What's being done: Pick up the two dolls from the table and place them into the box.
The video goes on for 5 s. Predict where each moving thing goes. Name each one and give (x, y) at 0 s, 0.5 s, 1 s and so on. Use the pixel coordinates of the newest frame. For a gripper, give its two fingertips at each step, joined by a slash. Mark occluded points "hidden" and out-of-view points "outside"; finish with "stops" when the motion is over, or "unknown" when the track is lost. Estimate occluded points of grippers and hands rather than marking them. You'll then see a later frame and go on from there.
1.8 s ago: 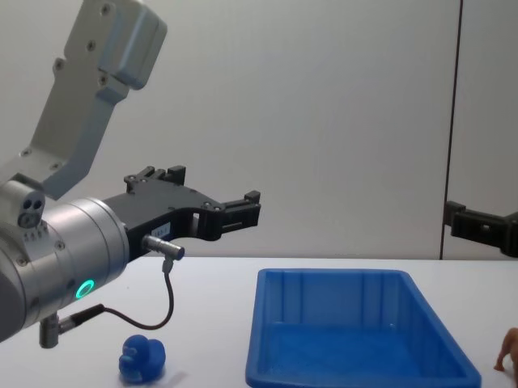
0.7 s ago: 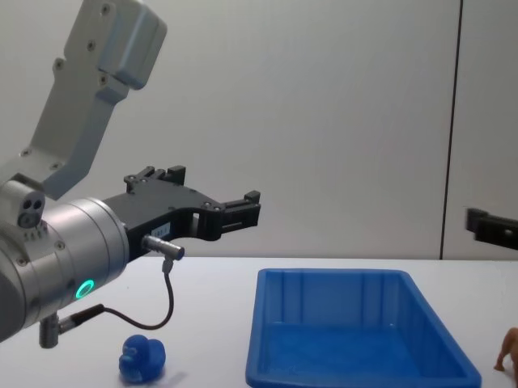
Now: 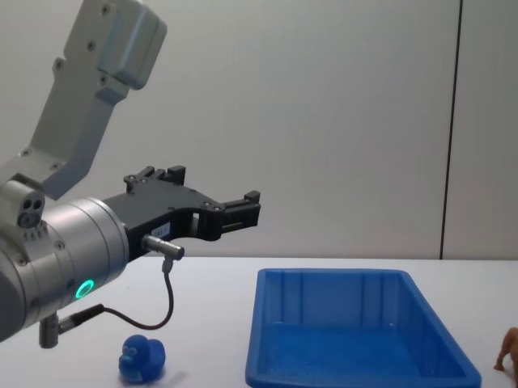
pink toy pig: hidden hidden hidden hidden hidden hidden hidden (449, 244) (390, 319) (375, 359) (375, 360)
right gripper: outside outside outside outside outside outside outside (452, 267)/(475, 255) (394, 293)/(431, 273) (395, 275)/(447, 252) (439, 266)/(496, 244)

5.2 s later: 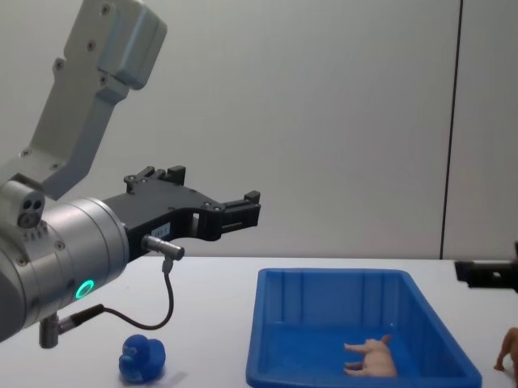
pink toy pig: (375, 360) (375, 360) (375, 360) (375, 360) (375, 360) (375, 360) (375, 360) (348, 358) (333, 358) stops
brown toy lion: (514, 353) (514, 353) (514, 353) (513, 334) (505, 311) (464, 271) (423, 232) (384, 350) (366, 355) stops
left gripper: (179, 175)/(254, 201) (179, 175)/(254, 201) (179, 175)/(254, 201) (179, 175)/(254, 201) (179, 175)/(254, 201) (179, 175)/(254, 201) (179, 175)/(254, 201) (179, 175)/(254, 201) (179, 175)/(254, 201) (174, 182)/(249, 209) (151, 220)/(224, 247)
right gripper: (461, 271)/(516, 249) (487, 330)/(516, 304) (500, 377)/(516, 350) (507, 352)/(516, 334) (503, 324)/(510, 313) (456, 284)/(470, 272) (409, 243)/(430, 232) (375, 261)/(418, 243) (398, 250)/(453, 230) (447, 250)/(501, 231) (461, 251)/(510, 231)

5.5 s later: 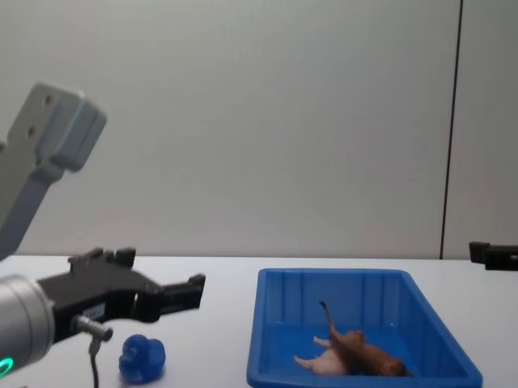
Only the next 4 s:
blue rubber duck: (142, 359) (142, 359) (142, 359) (141, 357) (138, 353) (152, 311) (215, 233) (302, 279) (343, 316)
left gripper: (128, 257)/(198, 285) (119, 289)/(183, 315) (113, 321)/(172, 345) (120, 334)/(164, 353) (122, 339)/(157, 352) (139, 299)/(169, 311) (202, 221)/(229, 232) (294, 168)/(332, 179) (313, 134)/(374, 150)

